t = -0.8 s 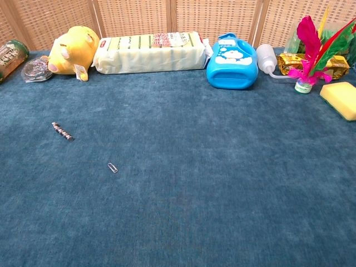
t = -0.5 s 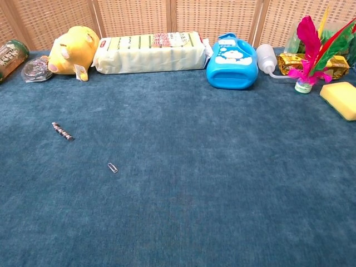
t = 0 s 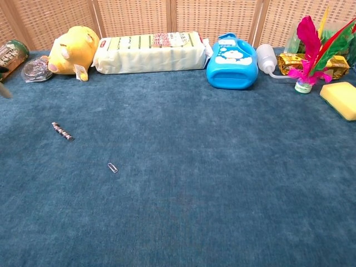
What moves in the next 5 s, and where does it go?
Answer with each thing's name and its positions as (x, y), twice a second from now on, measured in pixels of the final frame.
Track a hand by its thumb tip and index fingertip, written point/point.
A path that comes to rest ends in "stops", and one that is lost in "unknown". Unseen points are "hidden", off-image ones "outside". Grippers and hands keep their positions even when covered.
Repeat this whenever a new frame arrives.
silver twisted metal rod: (63, 131) (63, 131) (63, 131) (63, 131) (63, 131) (63, 131) (63, 131) (63, 132) (62, 128) (57, 113) (60, 92)
left five-fingered robot hand: (0, 123)/(9, 96) (34, 132)/(57, 110) (43, 133)/(60, 116) (46, 133)/(60, 121) (48, 131)/(61, 120) (50, 129)/(59, 121) (51, 127)/(58, 122) (52, 128)/(58, 123) (50, 124)/(56, 120) (44, 106)/(50, 102) (49, 80)/(56, 76)

